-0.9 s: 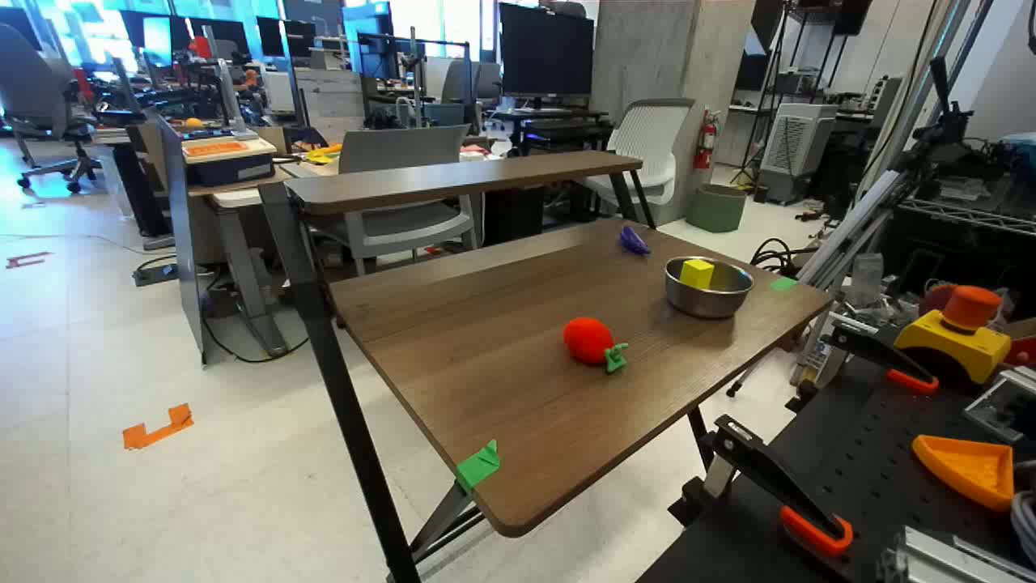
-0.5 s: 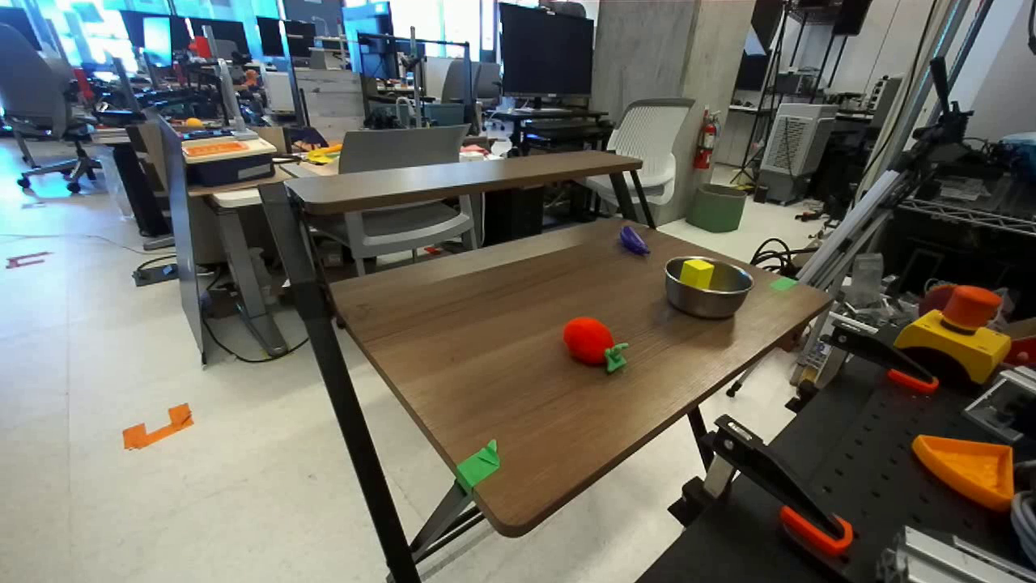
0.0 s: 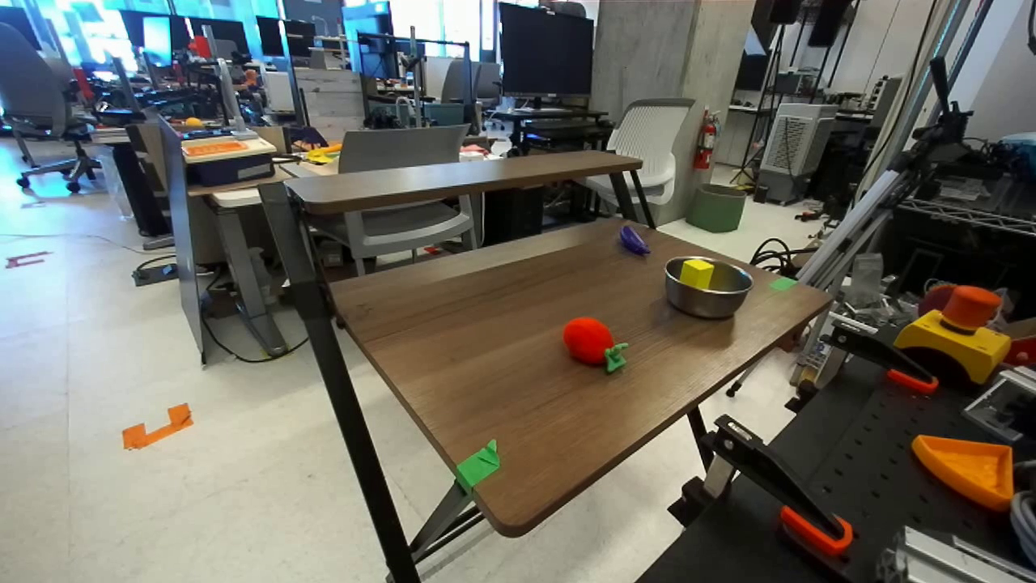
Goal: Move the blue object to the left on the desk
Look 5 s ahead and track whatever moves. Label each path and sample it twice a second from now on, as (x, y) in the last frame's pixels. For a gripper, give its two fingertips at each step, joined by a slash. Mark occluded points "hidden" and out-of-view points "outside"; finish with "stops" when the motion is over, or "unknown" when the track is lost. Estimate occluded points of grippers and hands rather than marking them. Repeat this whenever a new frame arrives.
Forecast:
blue-purple toy eggplant: (633, 240) (633, 240) (633, 240) (633, 240) (633, 240) (633, 240) (636, 240) (616, 234) (557, 220) (543, 276) (552, 283)
black robot gripper: (761, 34)/(819, 45) (676, 78)/(728, 91) (632, 135)/(682, 142) (608, 186)/(659, 190) (604, 223)/(652, 227) (616, 243)/(663, 237) (628, 248)/(656, 244) (610, 242)/(628, 237) (547, 231)/(568, 224) (535, 281)/(553, 273) (544, 298)/(568, 284)

